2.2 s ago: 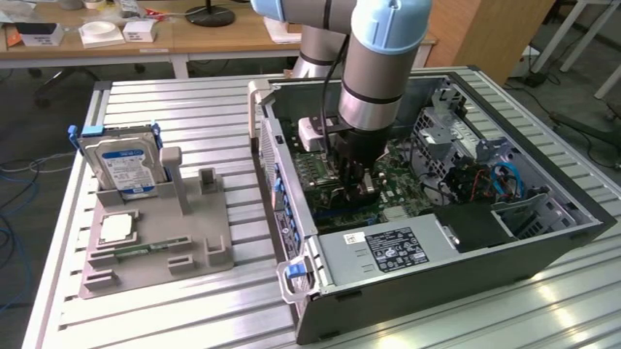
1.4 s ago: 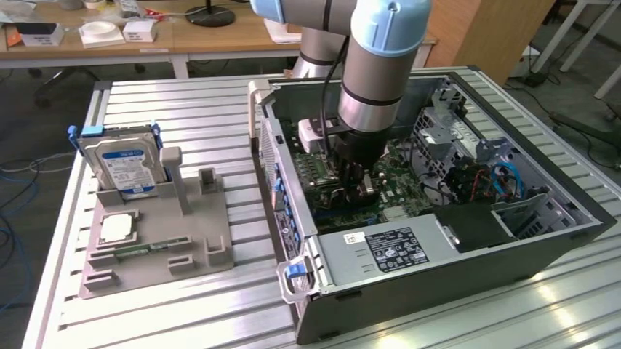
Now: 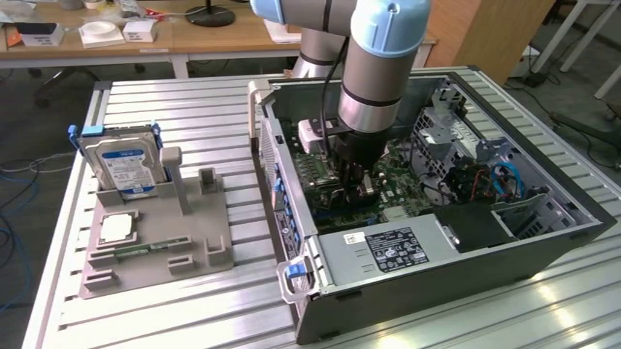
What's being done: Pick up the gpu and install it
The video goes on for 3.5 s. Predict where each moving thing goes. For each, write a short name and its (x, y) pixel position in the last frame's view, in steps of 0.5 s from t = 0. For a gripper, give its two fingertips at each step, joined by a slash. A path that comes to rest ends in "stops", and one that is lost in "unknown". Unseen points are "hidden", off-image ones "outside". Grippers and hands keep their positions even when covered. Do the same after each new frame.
gripper: (342, 199)/(346, 207) (342, 199)/(346, 207) (342, 198)/(346, 207) (343, 195)/(347, 206) (344, 189)/(349, 200) (346, 183)/(351, 194) (346, 183)/(351, 193) (348, 187)/(349, 189)

